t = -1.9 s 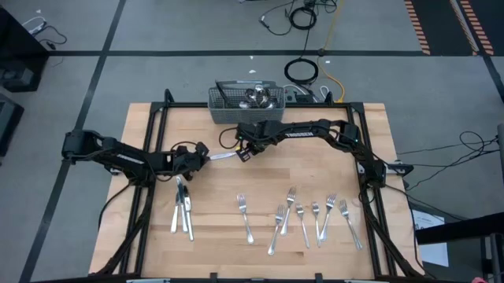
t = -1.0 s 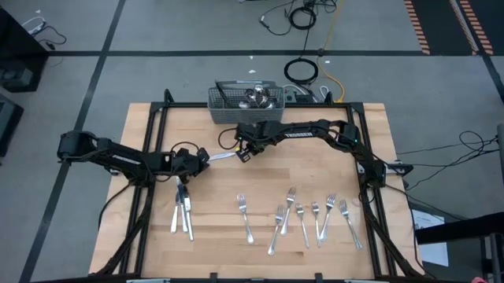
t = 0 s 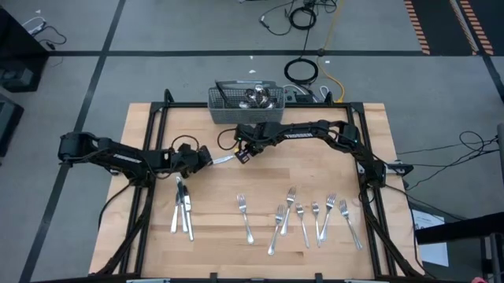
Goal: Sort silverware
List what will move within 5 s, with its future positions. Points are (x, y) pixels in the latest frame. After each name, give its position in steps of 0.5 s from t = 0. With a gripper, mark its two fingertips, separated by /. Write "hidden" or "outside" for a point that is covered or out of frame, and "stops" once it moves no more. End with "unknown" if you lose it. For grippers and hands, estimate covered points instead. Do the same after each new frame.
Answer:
robot's left gripper: (206, 166)/(210, 163) (208, 175)/(212, 173) (209, 179)/(213, 176) (207, 174)/(210, 170) (206, 176)/(209, 172) (203, 175)/(207, 173) (207, 170)/(211, 167) (202, 179)/(207, 176) (205, 176)/(209, 173) (203, 171)/(207, 167) (200, 164)/(200, 164)

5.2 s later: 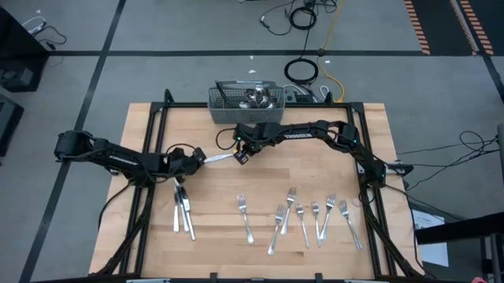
robot's left gripper: (201, 163)/(201, 163) (202, 164)/(202, 164) (202, 164)/(202, 164) (202, 164)/(202, 164) (202, 164)/(203, 163) (199, 164)/(203, 161) (200, 163)/(204, 160) (204, 163)/(208, 160) (208, 161)/(208, 161) (215, 159)/(215, 159) (217, 159)/(217, 159)
robot's right gripper: (248, 150)/(248, 150) (251, 144)/(251, 144) (252, 148)/(252, 148) (250, 148)/(250, 148) (251, 151)/(251, 151) (252, 151)/(252, 151) (251, 151)/(251, 151) (251, 151)/(251, 151) (250, 149)/(250, 149) (239, 147)/(240, 141) (238, 159)/(238, 150)

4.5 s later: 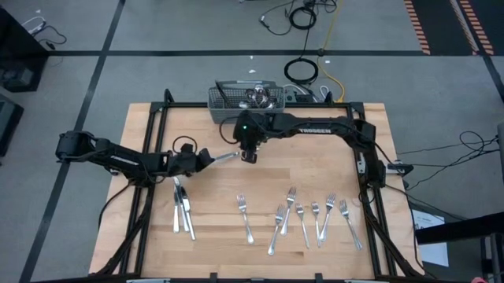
silver table knife: (219, 159) (224, 158) (233, 156) (242, 151) (240, 129) (233, 99) (227, 90) (221, 81) (218, 79) (219, 82) (220, 88)
robot's left gripper: (215, 159)/(215, 159) (217, 159)/(217, 159) (219, 160)/(219, 160) (224, 152)/(225, 151) (188, 106)/(186, 106) (199, 111)/(198, 111) (191, 105)/(190, 104) (187, 100)/(186, 100) (189, 103)/(189, 103) stops
robot's right gripper: (239, 147)/(240, 141) (238, 159)/(238, 150) (240, 153)/(240, 150) (239, 150)/(239, 149) (232, 138)/(232, 138) (229, 101)/(229, 100) (225, 84)/(225, 83) (216, 77)/(216, 76) (213, 83)/(214, 82) (217, 84)/(217, 84) (216, 86)/(218, 83)

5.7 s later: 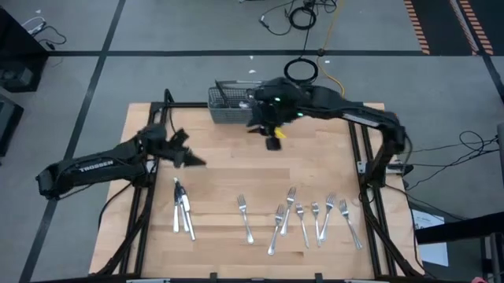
silver table knife: (176, 208) (176, 208) (177, 207) (178, 206) (179, 205) (201, 187) (229, 165) (257, 143) (260, 144) stops
silver table knife: (181, 204) (181, 204) (181, 204) (183, 204) (185, 203) (197, 203) (212, 204) (228, 204) stops
silver table knife: (188, 212) (188, 212) (188, 212) (189, 212) (190, 212) (199, 212) (212, 212) (224, 213) stops
robot's left gripper: (206, 163)/(206, 164) (186, 194)/(186, 194) (177, 211)/(177, 211) (172, 215)/(172, 215) (180, 211)/(180, 211) (216, 178)/(217, 178) (226, 160)/(226, 160) (237, 138)/(239, 138) stops
robot's right gripper: (247, 132)/(247, 127) (256, 158)/(256, 158) (257, 166)/(257, 166) (257, 166)/(257, 166) (257, 167)/(257, 167) (257, 167)/(257, 167) (280, 132)/(280, 132) (284, 151)/(284, 151) (284, 144)/(284, 144) stops

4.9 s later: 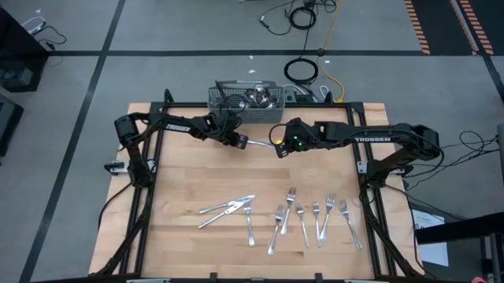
robot's right gripper: (283, 143)/(283, 143) (283, 143)/(283, 143) (283, 143)/(283, 143) (284, 150)/(290, 149) (286, 147)/(293, 148) (286, 142)/(293, 144) (279, 144)/(285, 145) (285, 147)/(292, 148) (284, 145)/(291, 146) (287, 146)/(294, 147) (290, 143)/(297, 144)

